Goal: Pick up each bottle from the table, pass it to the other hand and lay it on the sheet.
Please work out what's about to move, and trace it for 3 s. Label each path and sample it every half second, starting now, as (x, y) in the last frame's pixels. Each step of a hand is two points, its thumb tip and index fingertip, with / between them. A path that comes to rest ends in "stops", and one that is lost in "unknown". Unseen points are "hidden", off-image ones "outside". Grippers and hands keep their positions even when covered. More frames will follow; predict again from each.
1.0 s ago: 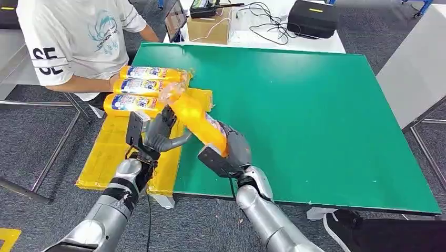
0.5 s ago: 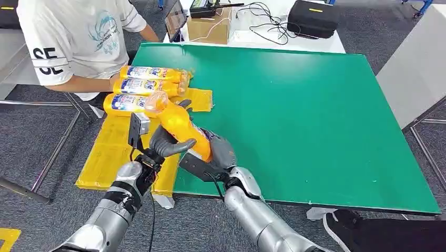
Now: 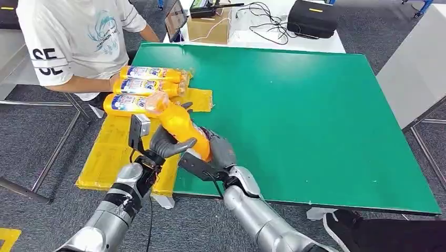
orange juice bottle: (183, 129) (175, 120) (161, 117) (145, 124) (133, 137) (131, 141) (137, 136)
left robot hand: (196, 140)/(192, 104) (189, 128)/(169, 104) (175, 126)/(150, 104) (159, 135)/(144, 113) (143, 147)/(147, 125) (140, 154)/(151, 133) (148, 153)/(162, 127)
right robot hand: (183, 144)/(197, 126) (185, 150)/(210, 122) (200, 150)/(226, 116) (212, 147)/(239, 109) (215, 143)/(246, 105) (209, 141)/(239, 104) (206, 141)/(236, 103)

